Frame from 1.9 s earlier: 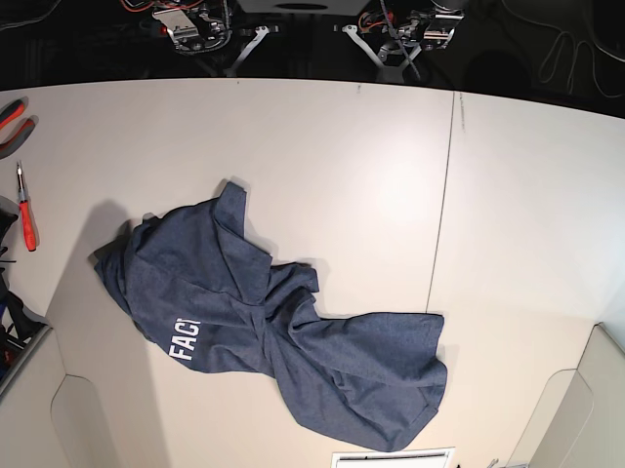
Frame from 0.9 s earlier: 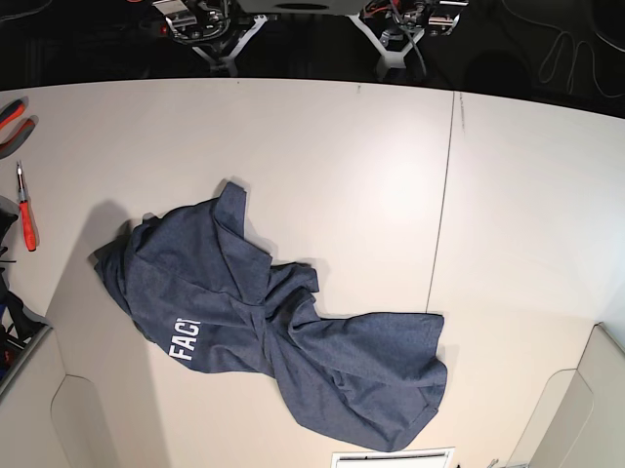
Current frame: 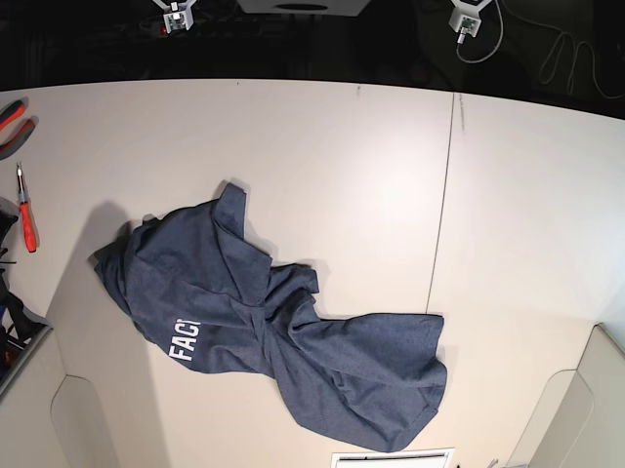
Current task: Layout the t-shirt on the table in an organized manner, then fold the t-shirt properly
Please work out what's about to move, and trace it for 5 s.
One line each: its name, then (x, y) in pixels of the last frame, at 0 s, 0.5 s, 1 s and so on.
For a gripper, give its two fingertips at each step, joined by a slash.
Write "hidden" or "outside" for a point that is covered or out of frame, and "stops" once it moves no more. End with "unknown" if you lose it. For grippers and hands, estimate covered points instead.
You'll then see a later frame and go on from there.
dark blue t-shirt: (271, 322) (271, 322) (271, 322) (271, 322) (271, 322) (272, 322) (275, 323) (280, 325) (287, 332) (290, 348) (283, 352)
robot's left gripper: (434, 1)/(433, 1) (453, 18)/(452, 17) (432, 53)/(431, 52) (441, 158)/(427, 149) (455, 200)/(429, 187) (453, 199)/(427, 187) (451, 201)/(425, 189) (451, 200)/(425, 189) (450, 202)/(425, 191) (451, 212)/(425, 200) (451, 214)/(425, 203)
robot's right gripper: outside (171, 21)/(171, 21) (174, 73)/(173, 73) (178, 157)/(148, 163) (153, 197)/(119, 210) (162, 224)/(131, 230) (180, 228)/(164, 231) (178, 233)/(177, 233) (171, 318)/(169, 318) (127, 380)/(126, 379) (136, 390)/(106, 382)

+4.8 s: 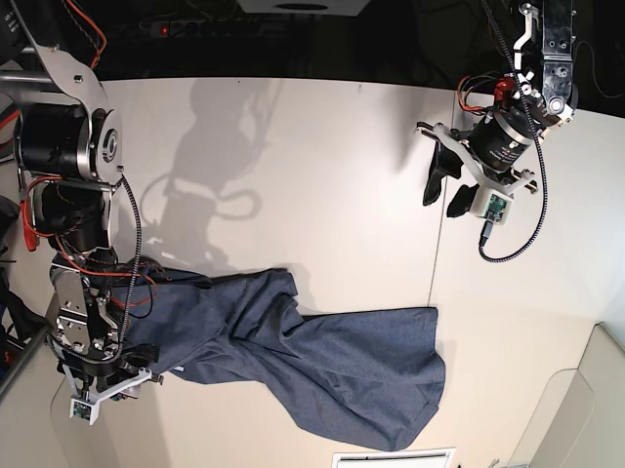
dark blue t-shirt: (285, 352) (279, 351) (279, 351) (279, 351) (279, 351) (279, 351) (277, 352) (267, 357) (254, 356) stops
robot's left gripper: (451, 214)/(425, 203) (451, 214)/(425, 203) (452, 228)/(428, 219) (450, 216)/(426, 207) (448, 216)/(424, 207) (448, 216)/(424, 207) (448, 216)/(424, 208) (448, 218)/(424, 210) (448, 217)/(424, 209) (447, 290)/(434, 287) (383, 350)/(382, 350)
robot's right gripper: (122, 396)/(93, 386) (167, 357)/(141, 355) (194, 301)/(160, 308) (138, 315)/(112, 299) (136, 298)/(117, 278) (139, 318)/(123, 302) (131, 315)/(130, 315) outside outside (182, 349)/(182, 349) (185, 316)/(184, 316)

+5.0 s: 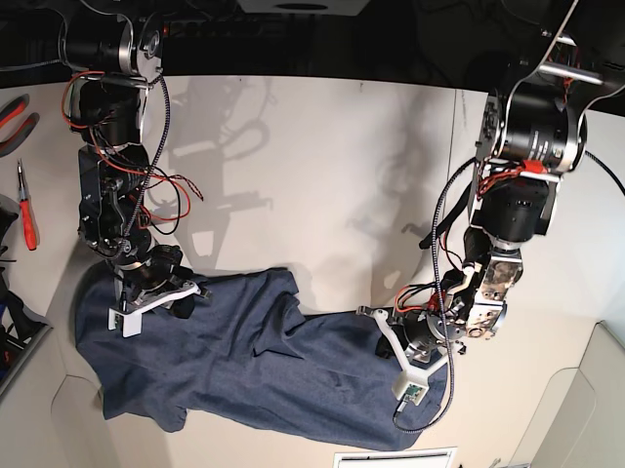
dark blue t-shirt: (252, 356) (254, 354) (290, 344) (320, 326) (344, 308) (340, 311) stops
robot's left gripper: (383, 350)/(382, 350) (406, 318)/(406, 317) (483, 264)/(482, 264) (482, 198)/(481, 198) (513, 181)/(512, 181) (497, 190)/(478, 185) (492, 197)/(473, 192) stops
robot's right gripper: (185, 316)/(184, 316) (184, 317)/(184, 317) (138, 323)/(138, 323) (135, 319)/(135, 319) (110, 338)/(89, 333) (262, 309)/(235, 318) (251, 308)/(232, 317) (243, 319)/(243, 319) (238, 299)/(221, 307) (236, 325)/(236, 325) (257, 293)/(257, 293)

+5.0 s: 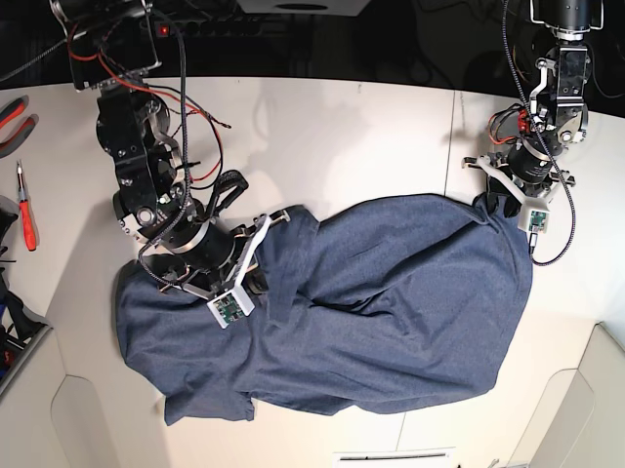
dark blue t-shirt: (339, 310) (328, 301) (310, 283) (302, 270) (299, 264) (296, 259) (295, 256) (295, 256) (294, 257) stops
robot's right gripper: (257, 293)/(257, 293) (228, 223)/(228, 224) (206, 156)/(206, 156) (196, 99)/(195, 100) (214, 103)/(190, 127) (212, 304)/(212, 304) (138, 322)/(137, 322) (123, 294)/(123, 294) (138, 406)/(138, 406) (148, 366)/(148, 366) (158, 285)/(158, 285)

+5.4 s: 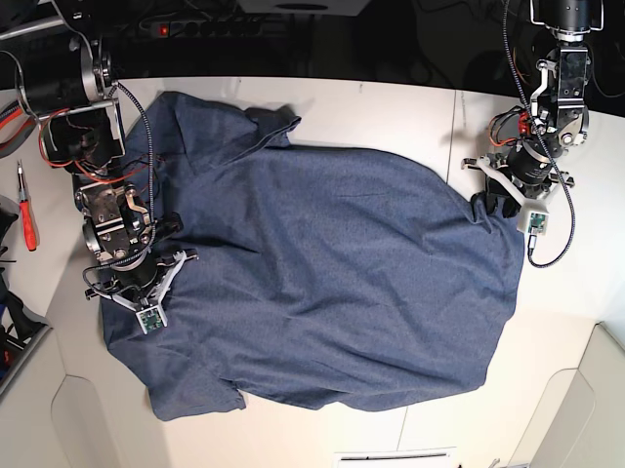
dark blue t-shirt: (293, 264) (293, 264) (293, 264) (294, 264) (297, 262) (297, 249) (297, 234) stops
robot's left gripper: (489, 197)/(470, 192) (489, 197)/(471, 192) (493, 192)/(475, 186) (491, 188)/(483, 186) (509, 178)/(506, 177) (522, 165)/(519, 163) (545, 173)/(543, 173) (549, 182)/(527, 175) (528, 265)/(526, 264) (458, 294)/(457, 293) (422, 314)/(421, 314)
robot's right gripper: (158, 313)/(158, 313) outside (195, 338)/(194, 338) (162, 210)/(162, 211) (175, 161)/(175, 161) (188, 97)/(188, 97) (171, 117)/(171, 117) (173, 142)/(173, 142) (174, 276)/(174, 276) (160, 269)/(160, 269) (108, 262)/(107, 262)

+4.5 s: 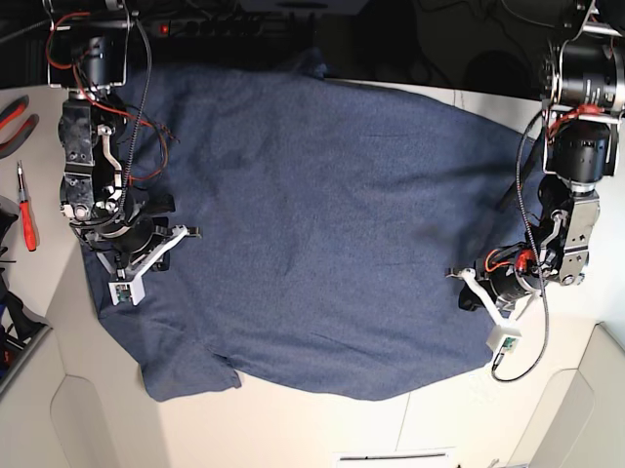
robot's left gripper: (458, 294)/(457, 293) (422, 314)/(421, 314) (438, 290)/(437, 290) (455, 316)/(454, 316) (547, 334)/(546, 335) (498, 300)/(494, 308) (419, 287)/(415, 292) (419, 284)/(413, 289) (431, 285)/(425, 290) (498, 265)/(490, 272) (577, 187)/(572, 197)
robot's right gripper: (160, 269)/(160, 269) (108, 262)/(107, 262) (118, 252)/(118, 252) (125, 301)/(124, 301) (91, 330)/(75, 328) (112, 207)/(102, 204) (88, 145)/(76, 137) (100, 124)/(88, 115) (127, 122)/(114, 115) (124, 114)/(123, 113) (124, 114)/(123, 114)

